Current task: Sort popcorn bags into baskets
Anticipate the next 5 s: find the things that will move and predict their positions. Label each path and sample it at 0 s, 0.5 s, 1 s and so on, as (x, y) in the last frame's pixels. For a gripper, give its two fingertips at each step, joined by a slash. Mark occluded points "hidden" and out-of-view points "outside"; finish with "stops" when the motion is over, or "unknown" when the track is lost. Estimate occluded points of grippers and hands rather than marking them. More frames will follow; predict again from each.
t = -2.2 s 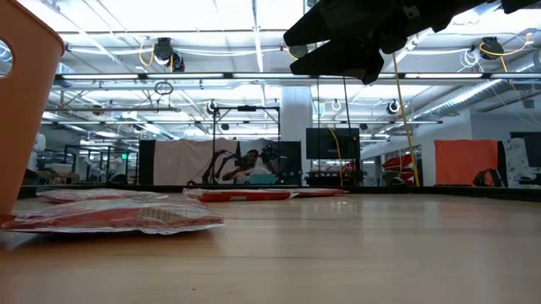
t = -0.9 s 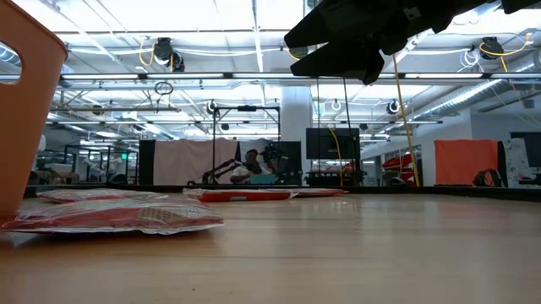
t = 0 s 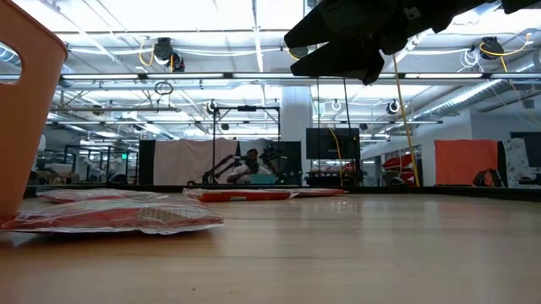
orange plastic basket: (25, 106) (25, 106) (25, 106) (23, 104) (22, 103) (22, 103) (22, 103) (22, 103) (21, 101) (19, 93) (19, 93)
robot's left gripper: outside outside outside outside outside outside (94, 45)/(92, 44) (105, 78)/(103, 78) (76, 65)/(71, 64) (79, 28)/(75, 26) outside
robot's right gripper: (284, 29)/(292, 60) (284, 29)/(292, 59) (284, 29)/(292, 59) (286, 28)/(293, 58) (285, 28)/(293, 58) (275, 9)/(285, 51) outside/(240, 53) (150, 33)/(194, 84) (149, 30)/(193, 80) (166, 74)/(207, 112) (172, 176)/(214, 186)

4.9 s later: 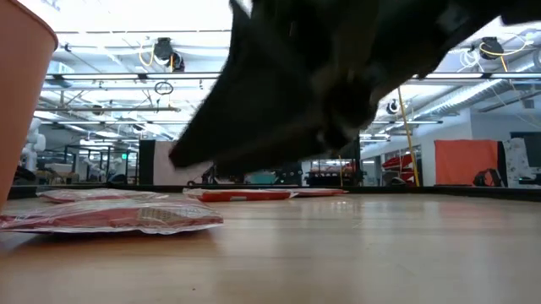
red popcorn bag: (113, 217) (117, 210) (133, 192) (139, 165) (139, 175) (142, 209) (141, 196) (140, 183) (139, 166) (140, 135) (144, 122)
robot's left gripper: outside outside outside (101, 10)/(97, 7) (128, 37)/(117, 29) (130, 35)/(121, 26) (131, 35)/(121, 26) (139, 40)/(132, 33) (155, 70)/(146, 65) (162, 88)/(138, 72) (158, 107)/(142, 98)
robot's right gripper: (171, 144)/(216, 161) (196, 210)/(220, 209) (222, 187)/(222, 186) (222, 93)/(222, 93) (260, 139)/(260, 139) (230, 173)/(244, 175) (209, 221)/(226, 217) (228, 190)/(228, 190) (224, 107)/(224, 107) (204, 64)/(204, 64) (194, 38)/(194, 38)

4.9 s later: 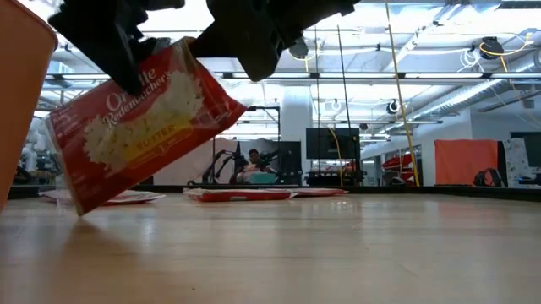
red popcorn bag: (142, 123) (154, 119) (196, 88) (254, 26) (270, 4) hidden hidden hidden hidden hidden hidden
robot's left gripper: (156, 105)/(136, 93) (155, 99)/(153, 98) (199, 71)/(199, 70) outside outside outside outside outside outside outside outside
robot's right gripper: (194, 39)/(194, 39) (207, 38)/(208, 37) outside outside outside outside outside outside outside outside outside

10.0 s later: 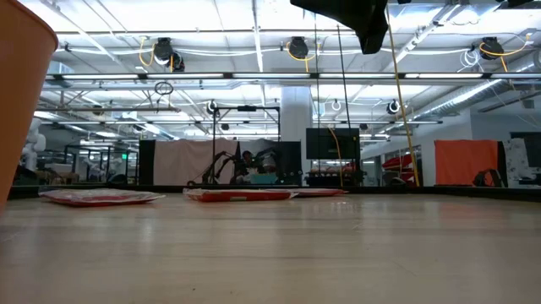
robot's right gripper: outside outside outside outside outside outside outside outside outside outside/(294, 0) outside/(295, 2)

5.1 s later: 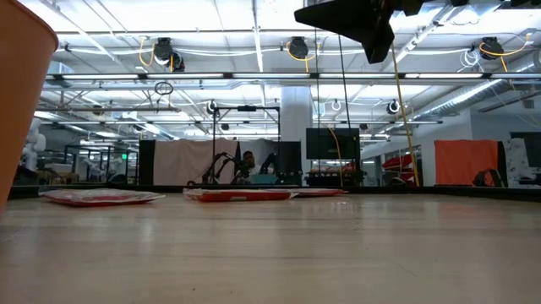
red popcorn bag: hidden hidden hidden hidden hidden hidden hidden (482, 213) (482, 213) (478, 211) (461, 209)
robot's right gripper: outside/(295, 2) outside/(295, 4) outside outside outside outside outside (494, 130)/(497, 151) outside/(538, 164) outside/(532, 204) (521, 200)/(519, 199)

